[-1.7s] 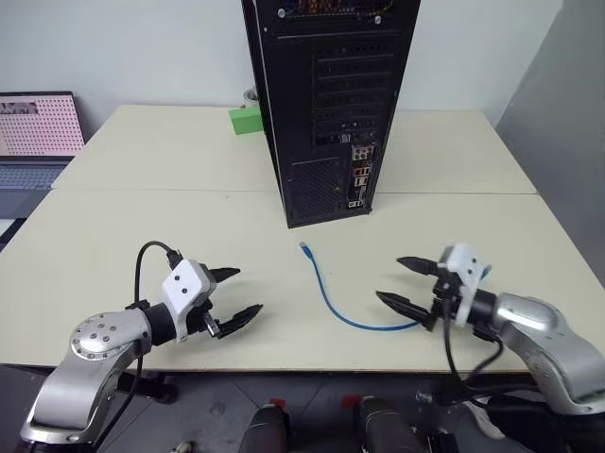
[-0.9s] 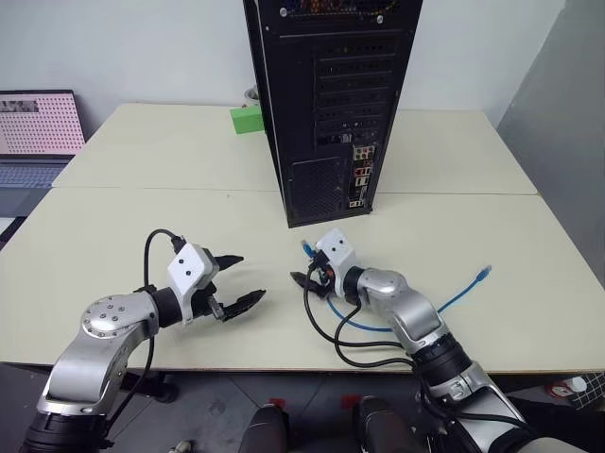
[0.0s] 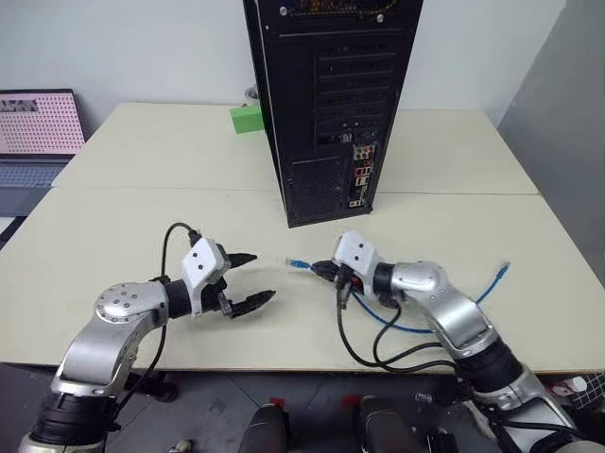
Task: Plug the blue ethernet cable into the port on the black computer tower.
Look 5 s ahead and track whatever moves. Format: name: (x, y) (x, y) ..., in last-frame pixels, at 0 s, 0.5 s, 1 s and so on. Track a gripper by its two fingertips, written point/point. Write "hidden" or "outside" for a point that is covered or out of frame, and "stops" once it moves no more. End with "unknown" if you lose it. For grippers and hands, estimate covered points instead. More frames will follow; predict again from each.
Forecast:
blue ethernet cable: (397, 324) (400, 326) (401, 327) (402, 327) (410, 334) (423, 338) (427, 338) (427, 338) (424, 320) (426, 297) (429, 290)
left gripper: (257, 257)/(276, 292) (286, 273)/(292, 311) (298, 284)/(300, 300) (300, 287)/(302, 296) (307, 287)/(307, 296) (320, 291)/(326, 283) (324, 290)/(332, 275) (326, 290)/(332, 273) (313, 245)/(327, 271) (301, 212)/(335, 240) (301, 199)/(337, 225)
right gripper: (311, 264)/(309, 269) (317, 284)/(316, 288) (317, 287)/(317, 292) (318, 287)/(318, 293) (339, 278)/(336, 302) (342, 277)/(337, 301) (334, 281)/(329, 297) (333, 283)/(329, 293) (345, 242)/(341, 248) (365, 194)/(360, 199) (366, 185)/(361, 188)

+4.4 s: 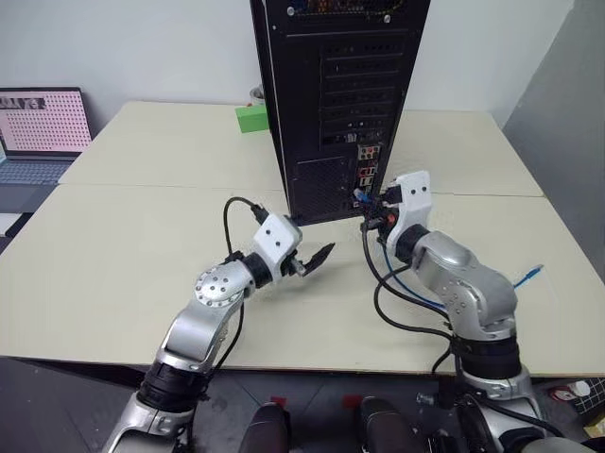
blue ethernet cable: (425, 298) (428, 291) (429, 288) (427, 286) (425, 285) (423, 285) (423, 284) (423, 284) (423, 284) (420, 279) (417, 279)
left gripper: (302, 215)/(335, 243) (301, 202)/(337, 228) (300, 196)/(337, 222) (300, 196)/(336, 222) (300, 197)/(336, 223) (299, 198)/(336, 224) (298, 199)/(335, 226) (298, 199)/(335, 226) (296, 197)/(333, 224) (290, 190)/(328, 216) (290, 190)/(327, 216)
right gripper: (365, 196)/(360, 201) (366, 187)/(361, 190) (365, 181)/(360, 184) (363, 180)/(359, 183) (363, 179)/(358, 182) (361, 178)/(357, 181) (360, 178)/(356, 181) (361, 178)/(356, 181) (360, 177)/(355, 180) (360, 175)/(354, 176) (359, 173)/(353, 176)

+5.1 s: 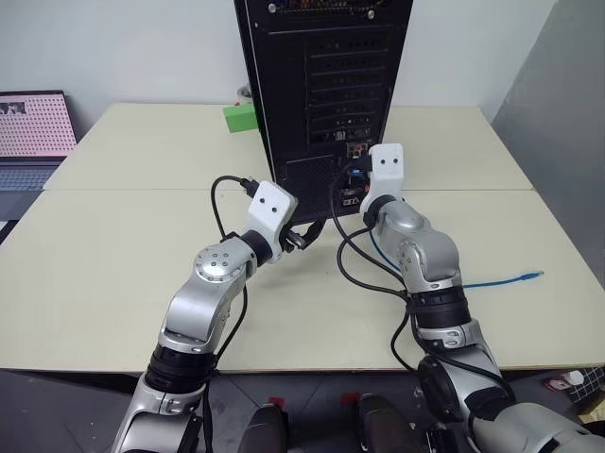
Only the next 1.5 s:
left gripper: (290, 190)/(327, 216) (288, 188)/(324, 215) (285, 193)/(315, 219) (277, 197)/(302, 224)
right gripper: (358, 173)/(353, 176) (368, 173)/(349, 180) (386, 173)/(354, 185) (400, 179)/(363, 196)

